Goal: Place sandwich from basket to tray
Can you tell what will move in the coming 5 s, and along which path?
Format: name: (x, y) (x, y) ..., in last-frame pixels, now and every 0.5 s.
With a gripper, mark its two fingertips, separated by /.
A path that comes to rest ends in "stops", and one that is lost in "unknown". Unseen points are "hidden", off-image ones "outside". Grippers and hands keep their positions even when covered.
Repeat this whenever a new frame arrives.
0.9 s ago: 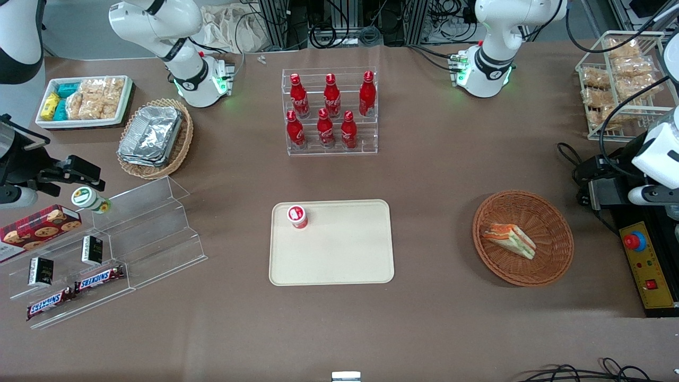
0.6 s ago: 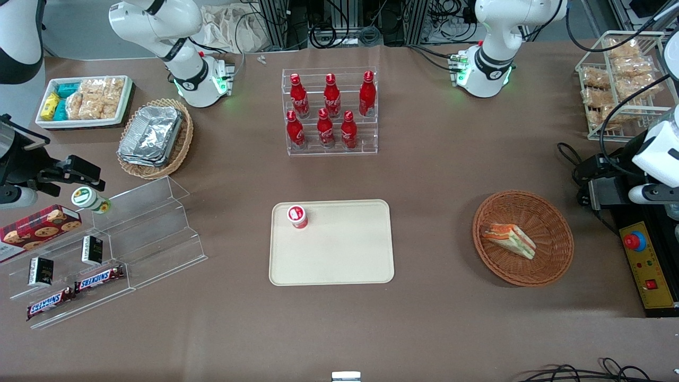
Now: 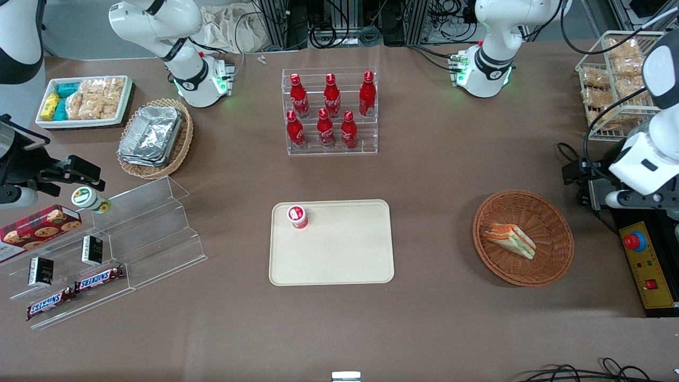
wrapped triangular sandwich: (511, 240) (511, 240) (511, 240) (511, 240) (511, 240) (511, 240) (511, 240) (513, 238) (523, 225) (509, 205) (480, 196)
gripper: (565, 182)/(606, 183) (549, 190)/(587, 189) (533, 203)/(566, 194) (520, 232)/(542, 213) (516, 247)/(530, 223) (509, 249)/(522, 225) (508, 249)/(519, 228) (512, 245)/(518, 233) (525, 232)/(529, 224) (520, 207)/(524, 202) (479, 198)/(485, 195)

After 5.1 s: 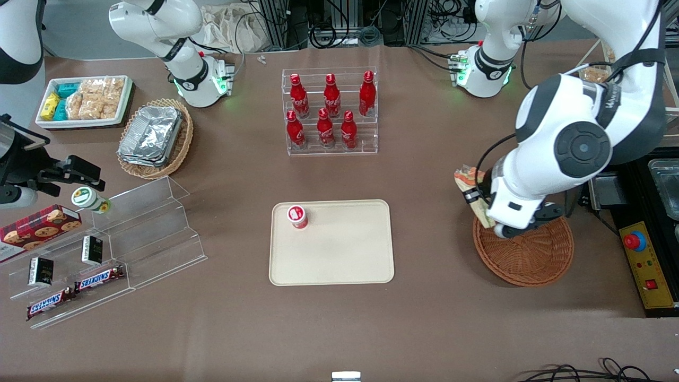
wrapped triangular sandwich: (475, 195) (427, 209) (394, 226) (381, 238) stops
gripper: (476, 197)/(481, 194) (427, 195)/(433, 194) (389, 220)/(394, 220) (375, 235)/(380, 235) (375, 236)/(379, 236) (368, 236)/(387, 237) (376, 229)/(407, 229) (426, 214)/(462, 215) (495, 194)/(537, 195) (526, 186)/(570, 182) (552, 187)/(597, 182)

